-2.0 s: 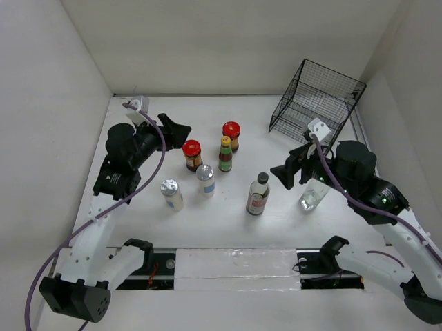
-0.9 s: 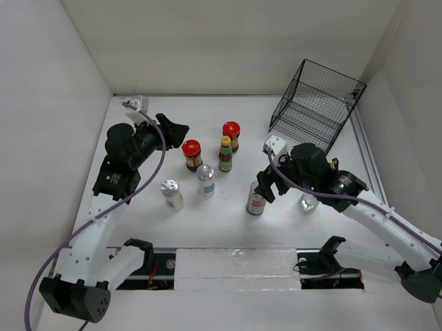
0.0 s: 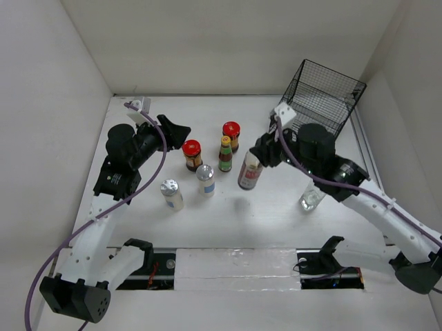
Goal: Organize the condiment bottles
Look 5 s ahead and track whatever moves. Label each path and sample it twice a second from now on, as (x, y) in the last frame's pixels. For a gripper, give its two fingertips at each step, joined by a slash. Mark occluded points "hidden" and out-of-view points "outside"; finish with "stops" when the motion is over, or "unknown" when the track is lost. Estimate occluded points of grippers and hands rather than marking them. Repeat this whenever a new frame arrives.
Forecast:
black-capped bottle with red label: (253, 167) (292, 70) (307, 55) (326, 59) (320, 69) (312, 78) (306, 86) stops
robot's right gripper: (250, 147)/(257, 141) (288, 31)/(299, 27) (309, 21)/(319, 19) (330, 17)/(341, 16) (330, 22)/(340, 22) (323, 28)/(333, 28) (311, 61)/(319, 62) (311, 54)/(330, 55) (329, 38)/(354, 41) (345, 116)/(374, 123) (324, 167)/(351, 174)

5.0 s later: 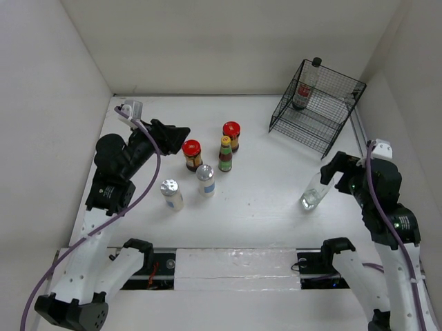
clear glass bottle with gold spout: (318, 188) (318, 188) (318, 188) (328, 147) (339, 107) (349, 73) (353, 71) (357, 70) (347, 84) (341, 94) (340, 97)
robot's right gripper: (323, 167)/(350, 174) (317, 166)/(338, 171) (325, 163)/(336, 166) (327, 138)/(337, 139) (343, 47)/(354, 49) (360, 33)/(370, 35) (370, 28)/(381, 30) (367, 28)/(377, 29) (355, 43)/(363, 44) (345, 63)/(353, 64) (344, 67)/(352, 68)

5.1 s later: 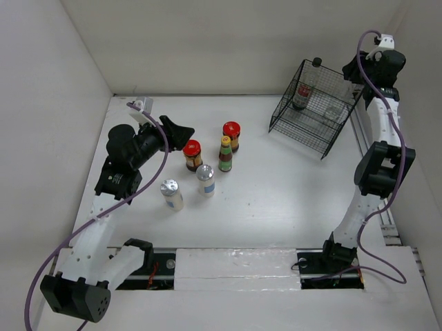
yellow-capped sauce bottle with green label: (225, 154) (225, 154) (225, 154) (225, 154) (226, 154) (228, 153) (230, 151) (264, 118) (302, 86) (304, 85) (301, 98)
robot's right gripper: (343, 68)/(352, 69) (345, 59)/(366, 61) (356, 20)/(385, 22) (243, 102)/(252, 97) (220, 144)/(235, 131) (219, 146)/(229, 137) (225, 139)/(232, 134) (281, 76)/(291, 74) (305, 65)/(314, 65) (306, 62)/(316, 62) (301, 79)/(310, 79)

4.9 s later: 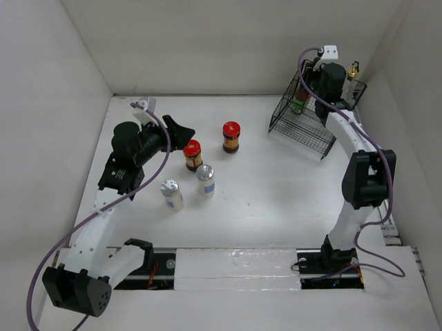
red-lidded sauce jar: (231, 137) (231, 137) (231, 137) (231, 137) (231, 137) (231, 139) (262, 132) (309, 115) (323, 105) (322, 101) (315, 110)
robot's right gripper: (302, 76)/(311, 76) (298, 85)/(308, 85) (291, 68)/(313, 67) (228, 134)/(245, 124) (224, 136)/(241, 128) (221, 135)/(235, 128) (255, 116)/(272, 110) (318, 96)/(337, 99) (325, 81)/(343, 84) (318, 88)/(336, 91) (310, 101)/(327, 104)

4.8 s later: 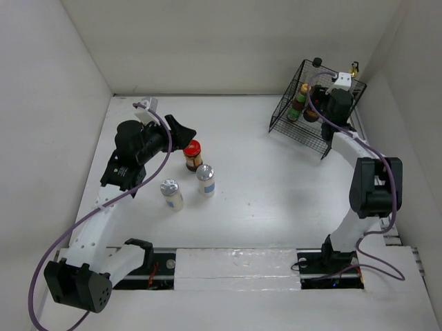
silver-lidded shaker with blue label: (206, 181) (206, 181) (206, 181) (206, 180) (206, 180) (211, 175) (265, 141) (330, 104) (342, 106) (336, 113) (332, 120)
robot's right gripper: (311, 97)/(328, 99) (309, 100)/(328, 104) (324, 79)/(330, 80) (223, 149)/(238, 135) (201, 188)/(210, 169) (201, 174)/(210, 162) (264, 111)/(280, 104) (342, 91)/(361, 95) (343, 93)/(360, 97) (333, 103)/(349, 108) (332, 98)/(354, 104)

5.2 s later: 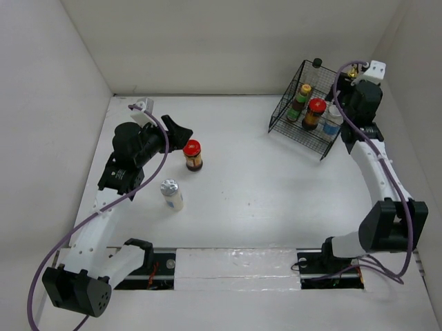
red-lidded sauce jar: (193, 155) (191, 155) (186, 155) (189, 155) (215, 146) (281, 102) (293, 110) (293, 109) (286, 114) stops
robot's left gripper: (175, 132)/(191, 130) (157, 132)/(175, 126) (155, 133)/(172, 126) (156, 133)/(173, 127) (157, 134)/(174, 127) (158, 133)/(175, 127) (158, 133)/(175, 127) (159, 133)/(176, 127) (161, 133)/(178, 128) (162, 134)/(179, 128) (157, 132)/(174, 126)
robot's right gripper: (332, 85)/(353, 90) (209, 143)/(222, 129) (185, 158)/(196, 142) (178, 158)/(188, 145) (207, 143)/(218, 134) (278, 93)/(295, 90) (287, 98)/(304, 98) (289, 95)/(306, 96) (277, 107)/(293, 108) (276, 100)/(298, 101) (247, 103)/(252, 101)

